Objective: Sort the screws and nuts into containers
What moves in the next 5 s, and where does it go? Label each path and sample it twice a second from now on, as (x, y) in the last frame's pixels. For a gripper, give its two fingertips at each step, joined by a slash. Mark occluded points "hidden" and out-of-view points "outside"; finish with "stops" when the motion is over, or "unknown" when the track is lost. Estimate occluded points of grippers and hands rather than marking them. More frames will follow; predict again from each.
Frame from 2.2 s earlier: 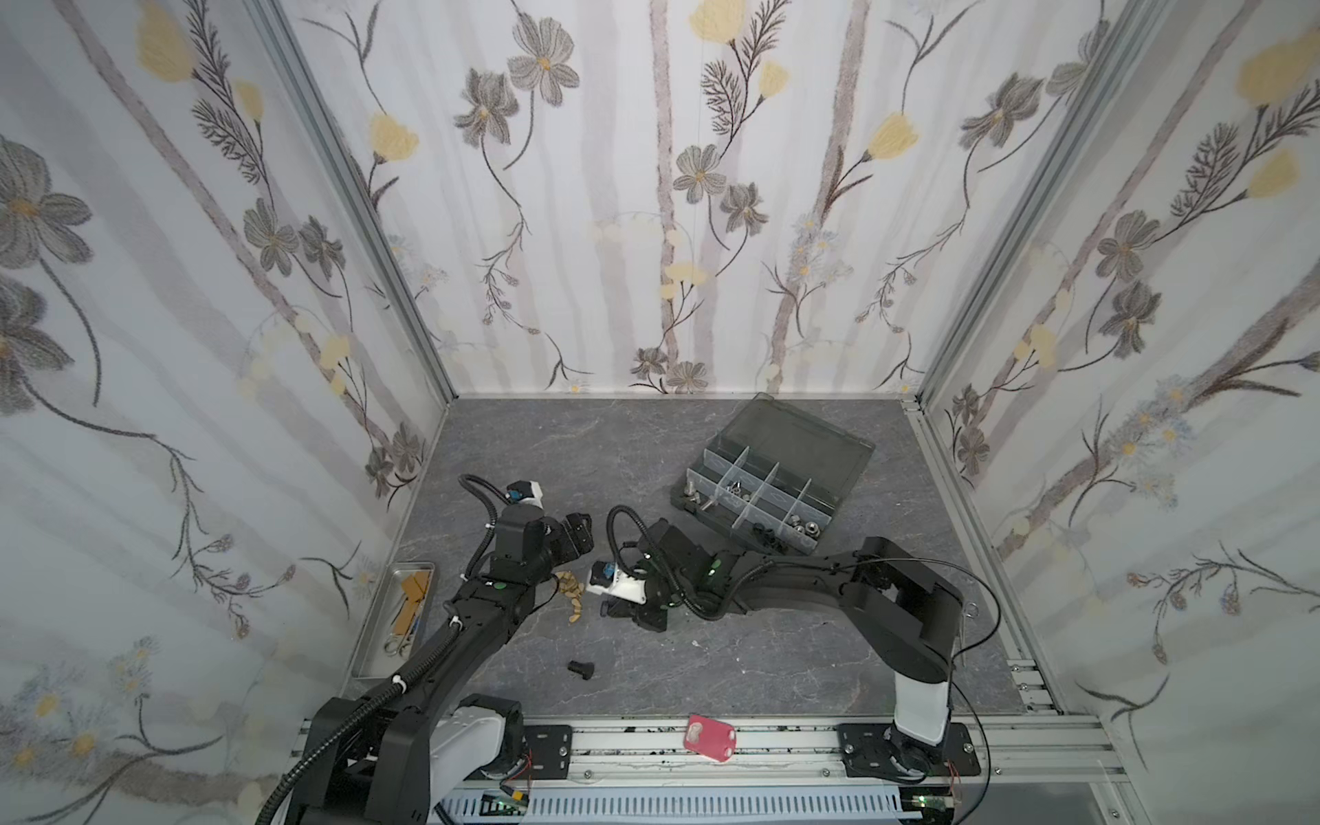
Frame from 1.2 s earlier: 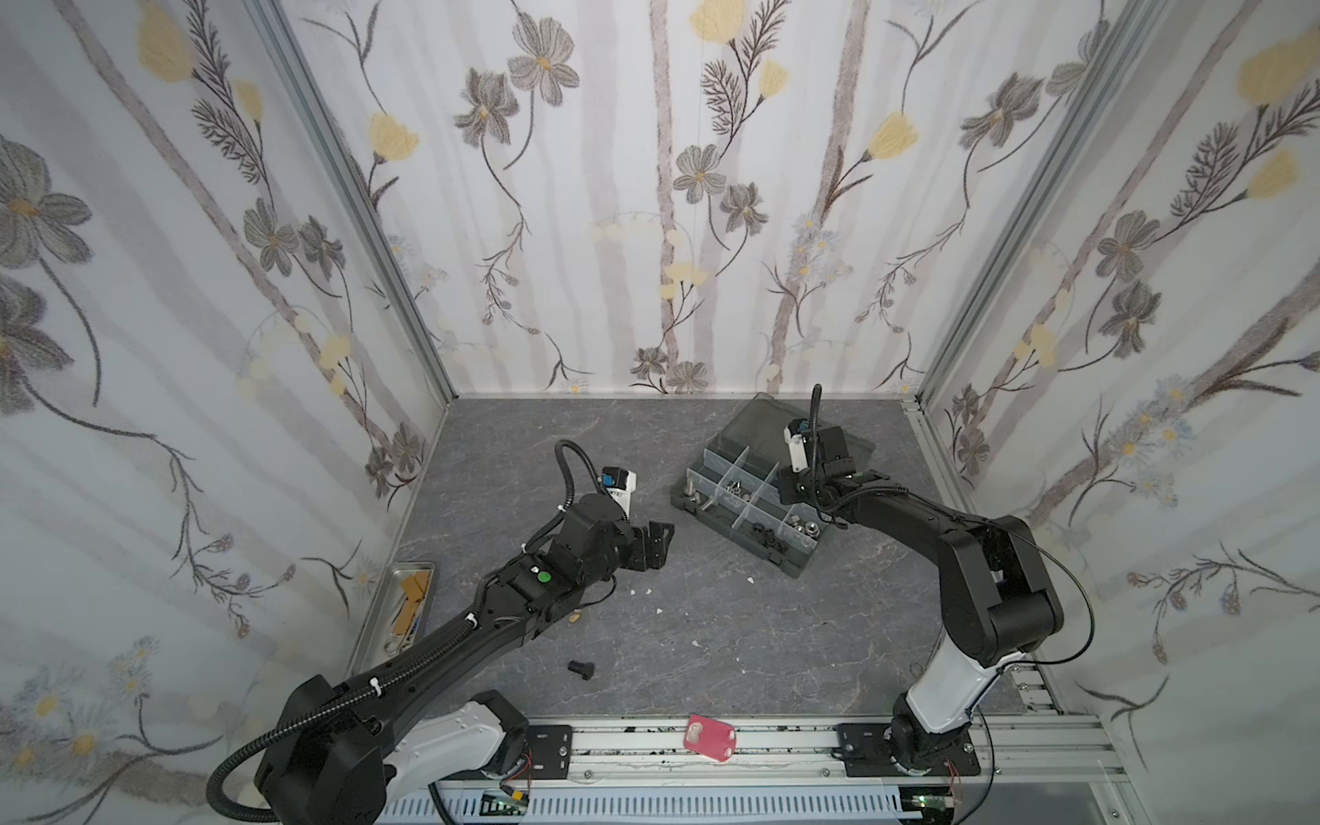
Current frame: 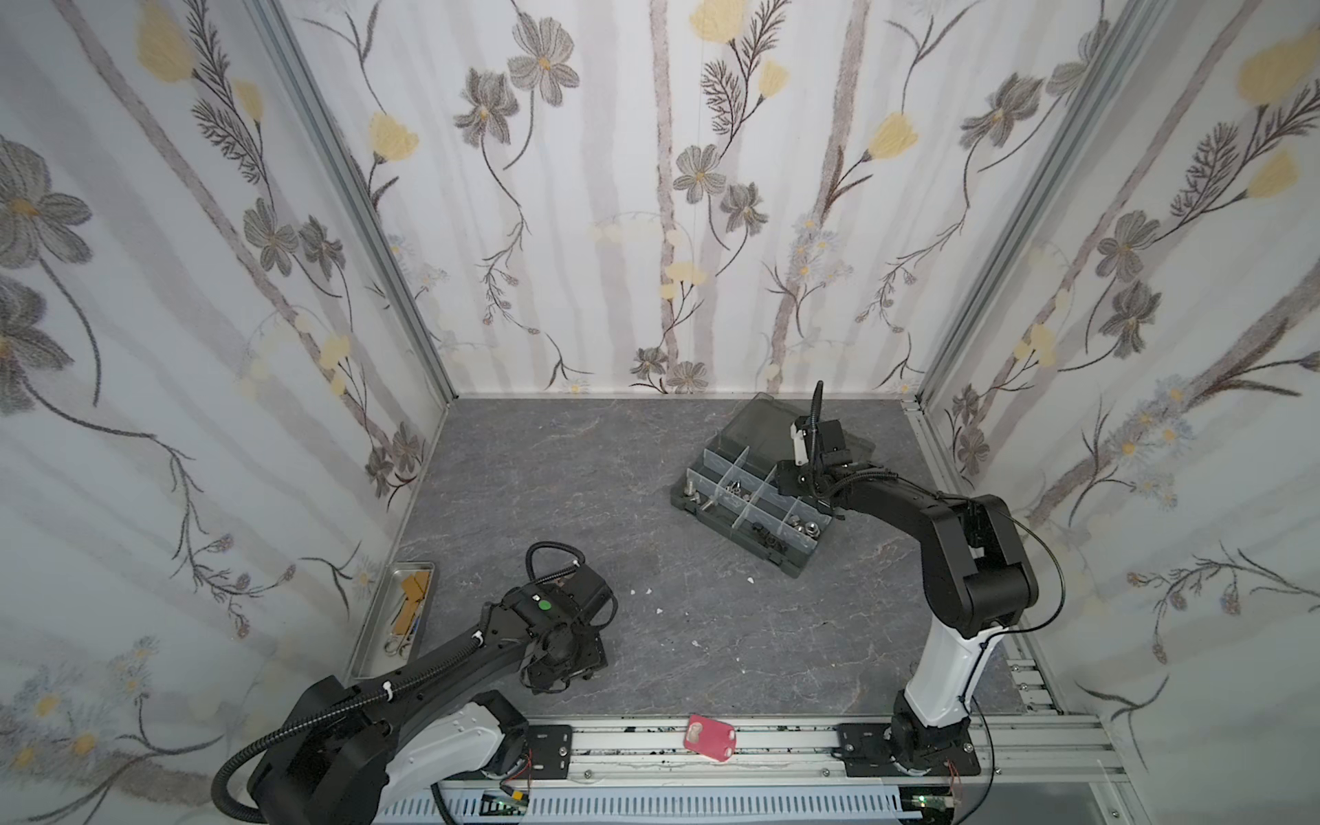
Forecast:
black bolt: (582, 668) hidden hidden hidden hidden hidden (586, 641) (586, 641) (592, 641) stops
left gripper: (565, 679)/(592, 670) (567, 676)/(584, 672) (580, 664)/(596, 662) (569, 649)/(586, 645) (562, 646)/(579, 641) (561, 647)/(577, 643) (568, 645)/(584, 640) (577, 642)/(590, 636) (585, 641)/(597, 635) stops

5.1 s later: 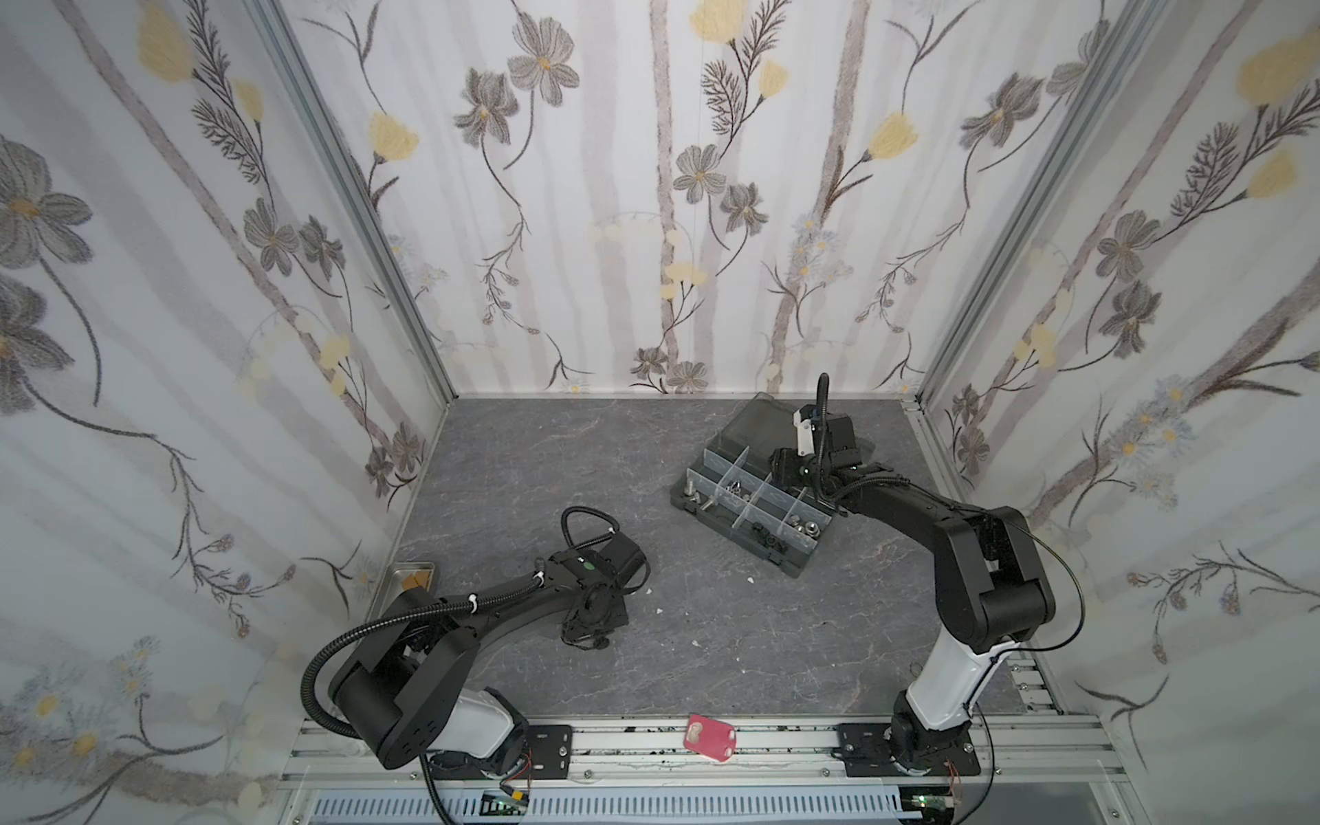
black bolt: (596, 639) hidden hidden hidden (788, 487) (788, 487) (788, 487) (788, 487) (788, 487) hidden (788, 487)
brass wing nut: hidden (569, 582) hidden hidden hidden (569, 582) (569, 582) (569, 582) (584, 542) hidden hidden
left gripper: (590, 637)/(602, 633) (718, 487)/(727, 481) (781, 468)/(791, 466) (776, 475)/(788, 474) (701, 498)/(715, 496) (555, 571)/(567, 563) (547, 584)/(561, 573) (544, 586)/(559, 575) (557, 571)/(571, 561) (566, 570)/(580, 560) (569, 567)/(584, 557)
right gripper: (771, 478)/(773, 464) (812, 464)/(812, 443) (866, 484)/(877, 457) (850, 483)/(855, 456) (755, 508)/(757, 487) (588, 567)/(594, 557) (567, 584)/(573, 573) (565, 582)/(569, 575) (604, 527)/(608, 520) (701, 461)/(705, 453) (725, 450)/(729, 443)

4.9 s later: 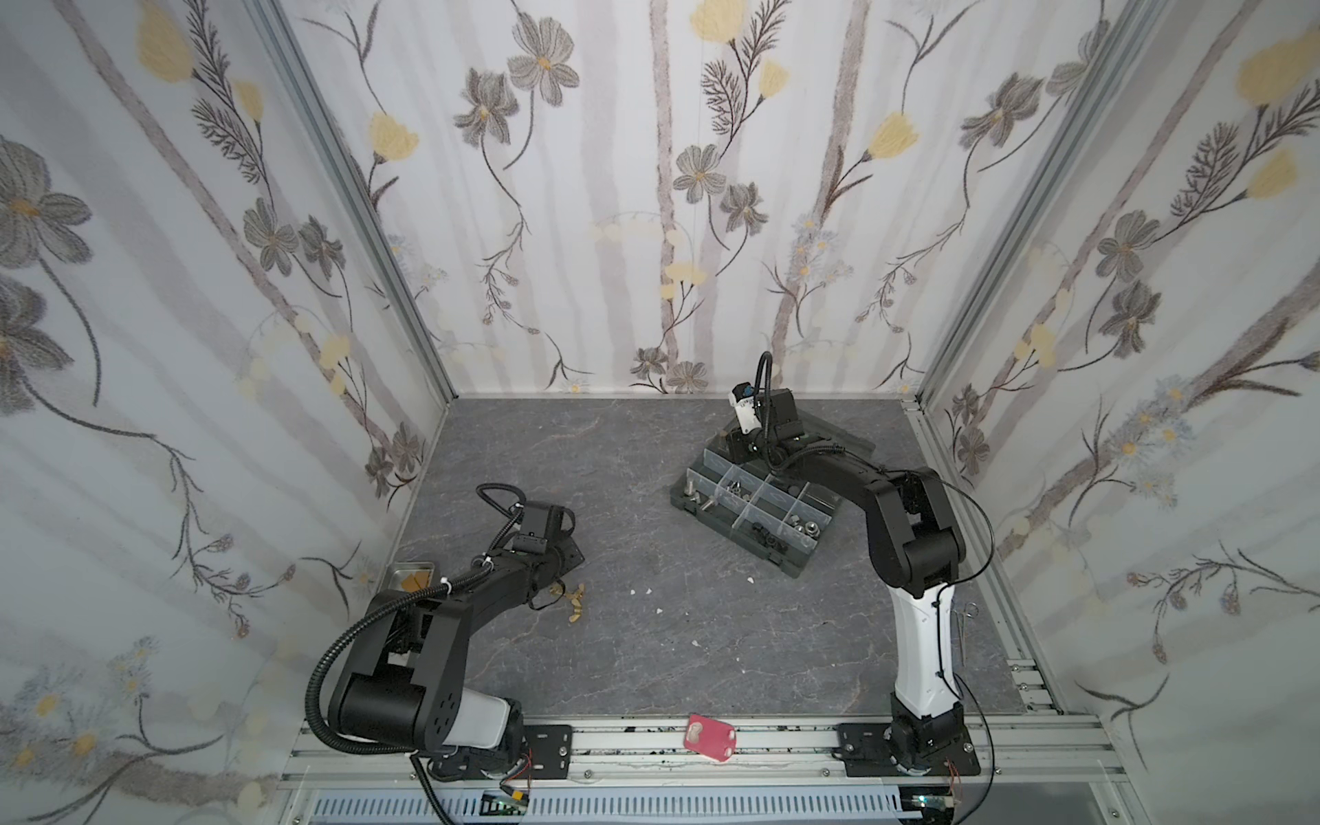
left gripper: (569, 567)/(584, 557) (569, 566)/(584, 554) (557, 563)/(571, 552) (536, 566)/(551, 556) (532, 574)/(546, 564) (532, 572)/(546, 562) (536, 563)/(548, 553) (538, 559)/(550, 551) (541, 558)/(553, 550) (555, 539)/(569, 533) (595, 493)/(613, 493)
right gripper: (726, 450)/(730, 443) (728, 443)/(734, 433) (685, 488)/(692, 475) (597, 578)/(606, 564) (570, 594)/(578, 583) (571, 595)/(578, 586) (592, 587)/(597, 581) (606, 576)/(610, 570) (610, 571)/(614, 564) (633, 535)/(637, 529) (700, 449)/(705, 442)

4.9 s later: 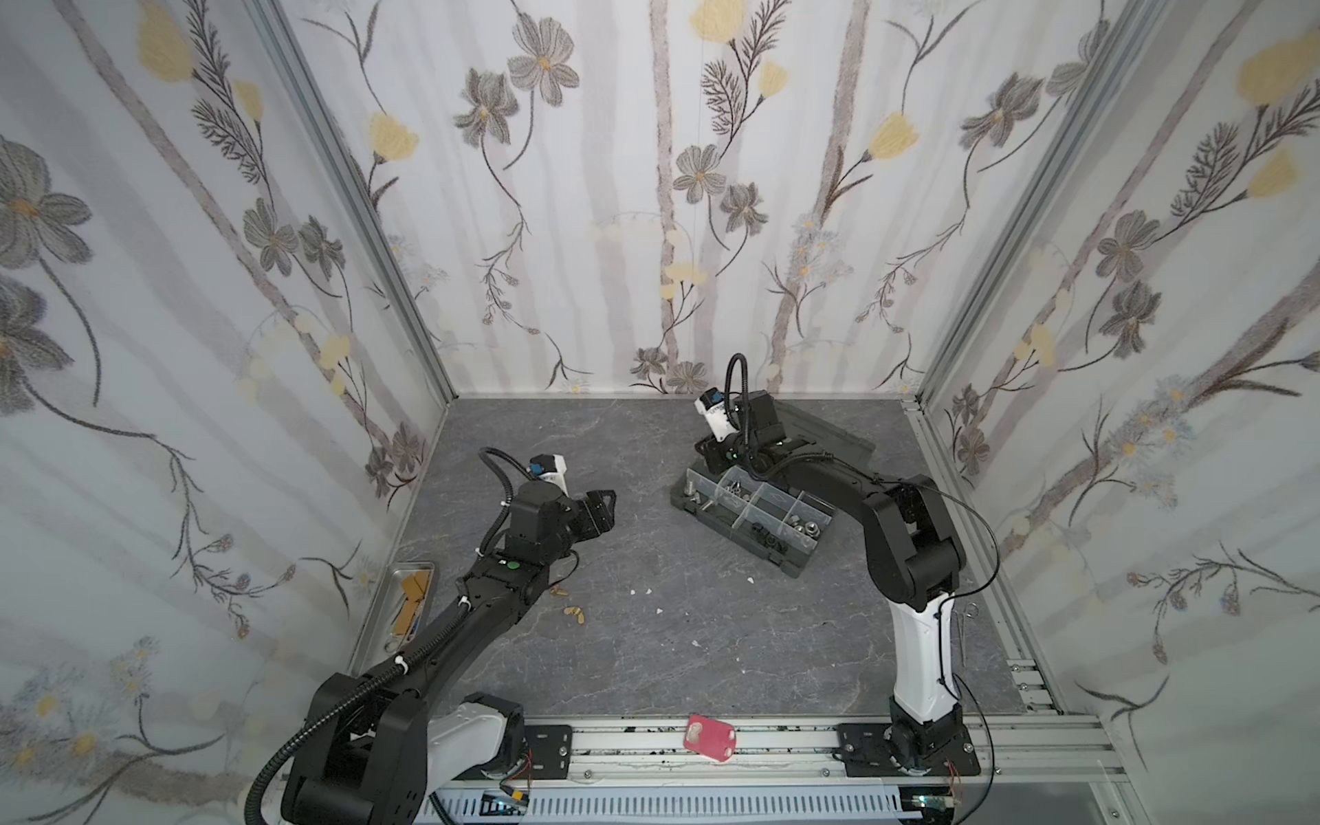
left gripper: (594, 493)/(613, 493) (595, 497)/(613, 495) (544, 534)/(557, 532) (538, 544)/(553, 542) (536, 555)/(549, 549) (568, 528)/(583, 524) (600, 502)/(617, 499) (617, 492)/(635, 489) (612, 494)/(631, 490) (580, 494)/(598, 489) (545, 500)/(561, 500)
right gripper: (695, 450)/(699, 443) (714, 453)/(720, 443) (619, 536)/(627, 524) (571, 621)/(577, 610) (565, 608)/(569, 602) (624, 547)/(628, 540) (682, 485)/(686, 478) (722, 448)/(727, 440) (719, 448)/(725, 438) (681, 473)/(688, 462) (605, 546)/(612, 535)

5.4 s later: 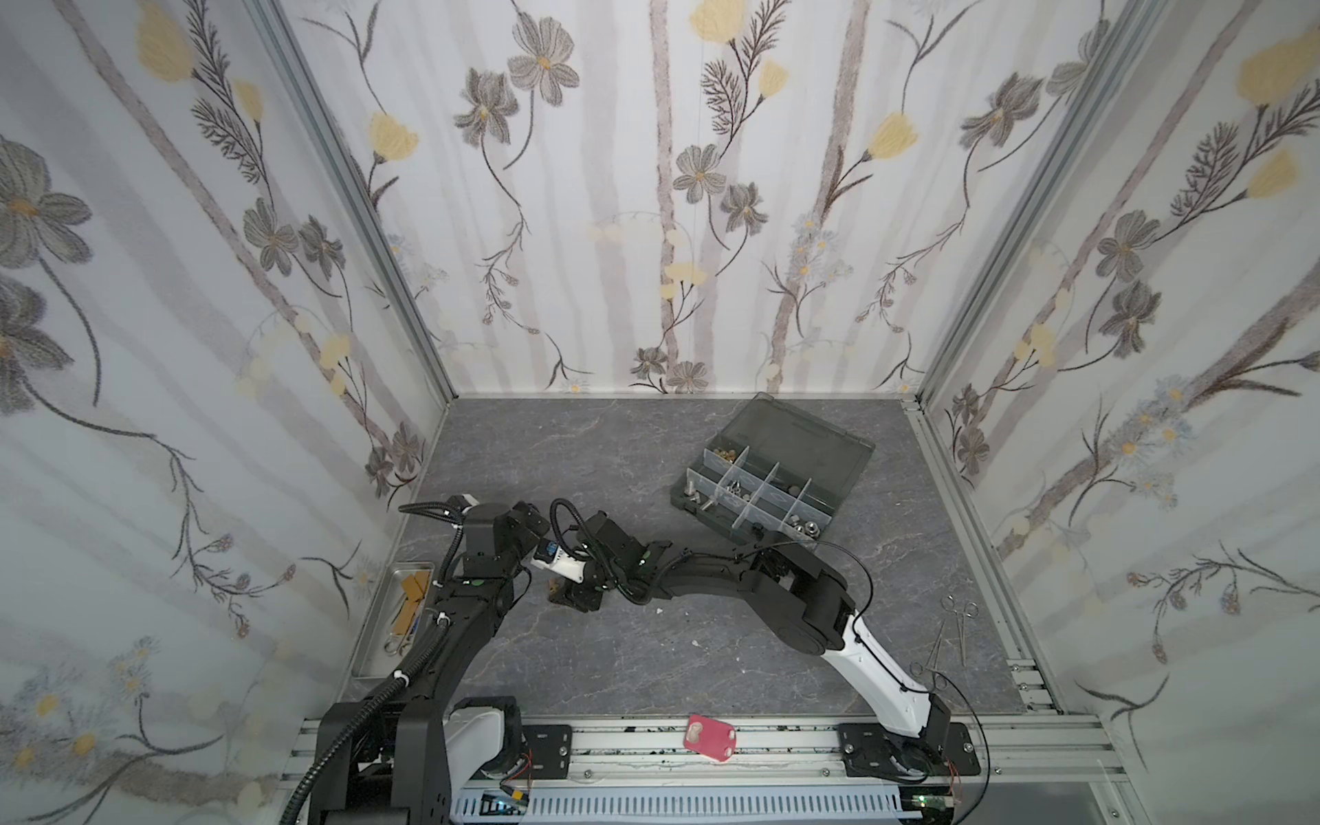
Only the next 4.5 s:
brass wing nut: (557, 588) (554, 586) hidden hidden hidden (728, 456) stops
left gripper: (520, 505)/(534, 507) (516, 505)/(531, 504) (535, 505)/(552, 503) (598, 495)/(619, 492) (644, 489)/(669, 485) (628, 489)/(649, 479) (508, 505)/(555, 481) (459, 533)/(516, 505) (483, 534)/(538, 523) (490, 505)/(547, 499)
right gripper: (549, 600)/(557, 588) (545, 592)/(550, 585) (581, 575)/(585, 569) (663, 504)/(667, 498) (725, 451)/(729, 445) (732, 454)/(738, 445) (801, 502)/(807, 480) (846, 524)/(858, 501) (858, 518)/(906, 520) (860, 500)/(921, 508)

